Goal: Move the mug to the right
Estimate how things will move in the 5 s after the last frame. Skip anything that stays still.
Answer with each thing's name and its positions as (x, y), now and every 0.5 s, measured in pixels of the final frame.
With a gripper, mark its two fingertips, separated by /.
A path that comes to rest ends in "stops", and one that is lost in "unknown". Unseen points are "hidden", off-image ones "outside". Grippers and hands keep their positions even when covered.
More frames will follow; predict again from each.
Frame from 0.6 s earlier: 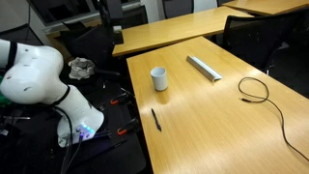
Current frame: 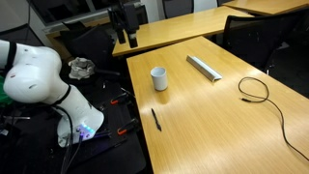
white mug: (159, 79) (159, 79) (159, 79) (159, 79) (159, 79) (155, 79) (158, 77) (169, 87) (171, 99) (172, 110) (172, 114)
gripper: (135, 47)/(124, 43) (150, 66)/(138, 58) (158, 79)/(148, 70) (162, 81)/(154, 72) (162, 83)/(157, 77) (160, 81)/(159, 81) (163, 79)/(162, 78) (174, 89)/(173, 88) (176, 104)/(175, 103) (174, 118)/(174, 116) (177, 121)/(175, 115)

